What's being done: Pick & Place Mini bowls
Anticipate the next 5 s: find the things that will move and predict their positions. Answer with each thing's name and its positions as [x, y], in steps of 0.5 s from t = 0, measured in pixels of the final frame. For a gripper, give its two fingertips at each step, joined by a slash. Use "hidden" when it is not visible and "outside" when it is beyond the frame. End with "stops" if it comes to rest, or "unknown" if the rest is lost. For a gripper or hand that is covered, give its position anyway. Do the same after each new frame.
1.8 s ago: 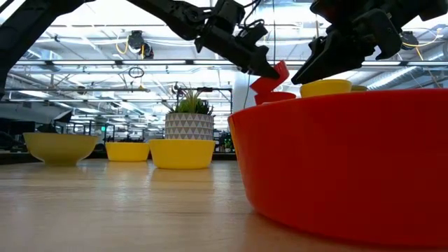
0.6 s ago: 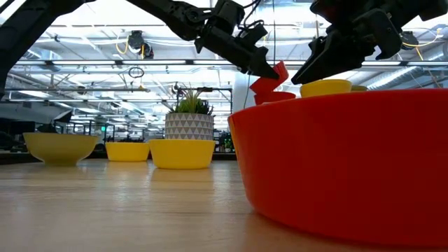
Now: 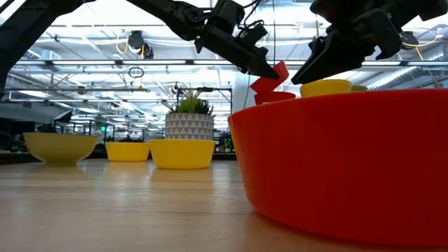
small red bowl: [270, 79] [266, 82] [265, 83] [266, 87] [270, 99] stops
robot's left gripper: [277, 75]/[278, 75] [274, 77]/[274, 77] [272, 78]/[273, 78] [271, 77]/[273, 78] [275, 53]/[280, 54] [219, 78]/[220, 73] [172, 106]/[164, 102] [143, 141]/[136, 143] [164, 148]/[157, 151] [194, 135]/[188, 141] [183, 149]/[179, 151]
robot's right gripper: [299, 81]/[295, 81] [299, 81]/[295, 81] [299, 81]/[295, 81] [299, 81]/[295, 81] [299, 81]/[295, 81] [297, 78]/[293, 79] [288, 64]/[285, 66] [286, 54]/[281, 57] [283, 48]/[278, 52] stops

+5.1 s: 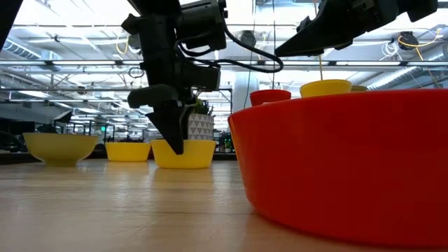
small yellow bowl: [183, 154] [209, 138] [255, 92] [283, 70] [292, 76] [321, 96] [315, 62] [315, 59] [320, 75] [322, 86] [320, 89]
robot's left gripper: [183, 150]/[180, 153] [190, 145]/[190, 145] [247, 60]/[246, 59] [250, 46]/[249, 46] [260, 51]/[249, 42] [260, 77]/[260, 80] [252, 80]/[257, 84] [247, 87]/[253, 90] [240, 93]/[245, 96] stops
robot's right gripper: [283, 49]/[278, 53] [289, 59]/[283, 62] [306, 41]/[293, 48] [303, 39]/[289, 47] [305, 49]/[304, 49] [337, 81]/[337, 81] [312, 50]/[312, 50] [307, 52]/[307, 52] [311, 76]/[311, 76] [307, 80]/[307, 80] [304, 81]/[306, 81]

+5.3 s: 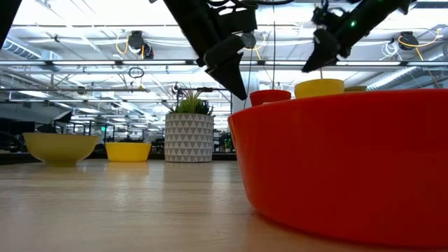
small yellow bowl: [128, 152] [128, 152] [128, 152] [128, 152] [128, 152] [126, 150] [123, 148] [120, 146] [141, 100] hidden hidden
robot's left gripper: [239, 93]/[244, 97] [171, 118]/[170, 123] [120, 135]/[117, 141] [129, 122]/[130, 124] [135, 119]/[139, 120] [126, 137]/[135, 141] [125, 158]/[132, 162] [130, 153]/[131, 153] [151, 101]/[151, 101] outside outside
robot's right gripper: [303, 71]/[306, 71] [305, 17]/[303, 25] outside/[305, 3] [308, 22]/[305, 30] [305, 15]/[303, 24] [305, 14]/[302, 23] [305, 14]/[302, 23] [305, 14]/[302, 23] [305, 13]/[302, 22] outside outside

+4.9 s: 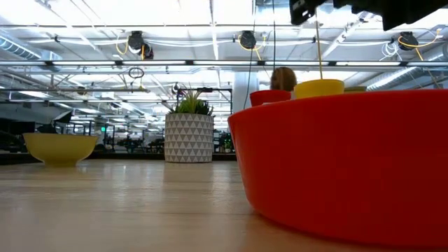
small yellow bowl: hidden hidden hidden hidden hidden [209, 8] [241, 44] [280, 68] [300, 49] [316, 58] [317, 76]
robot's left gripper: outside outside outside outside outside outside [232, 2]/outside [243, 64]/[247, 43] [241, 69]/[246, 47] [237, 79]/[243, 54] [232, 88]/[239, 64]
robot's right gripper: outside outside outside outside outside outside [258, 11]/[258, 12] [301, 72]/[301, 72] [295, 25]/[295, 25] [312, 57]/[312, 57] [308, 72]/[308, 72]

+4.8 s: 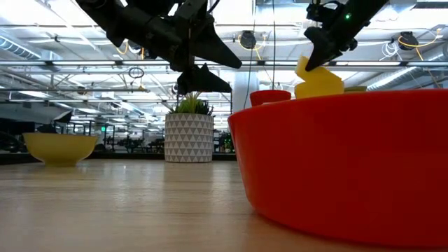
robot's left gripper: [232, 88]/[239, 64] [232, 88]/[238, 65] [232, 88]/[238, 65] [231, 89]/[238, 66] [146, 138]/[145, 111] [65, 154]/[57, 152] [100, 147]/[99, 151] [114, 142]/[117, 149] [89, 125]/[95, 128] [60, 130]/[66, 133] [52, 149]/[57, 154]
robot's right gripper: [308, 69]/[308, 69] [307, 73]/[307, 73] [309, 74]/[309, 74] [305, 72]/[309, 71] [306, 54]/[311, 53] [306, 52]/[311, 52] [292, 48]/[296, 50] [293, 60]/[297, 61] [292, 57]/[296, 59] [291, 56]/[295, 58] [289, 53]/[293, 56]

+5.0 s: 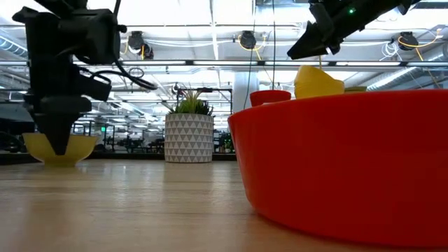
olive-yellow footed bowl: [61, 148] [128, 142] [172, 132] [217, 134] [227, 145] [232, 150] [234, 149] [236, 148] [240, 144] [257, 106] [301, 14]
robot's left gripper: [52, 149]/[57, 154] [131, 137]/[131, 137] [184, 92]/[184, 91] [218, 125]/[218, 125] [229, 141]/[228, 141] [233, 124]/[233, 122] [214, 58]/[215, 33] [194, 5]/outside outside outside outside
robot's right gripper: [289, 53]/[293, 56] [289, 43]/[290, 46] [282, 34]/[279, 37] [268, 46]/[265, 48] [272, 62]/[270, 63] [279, 72]/[275, 72] [267, 103]/[261, 100] [248, 142]/[243, 134] [240, 152]/[240, 148] [239, 106]/[239, 106] [300, 17]/[300, 16]

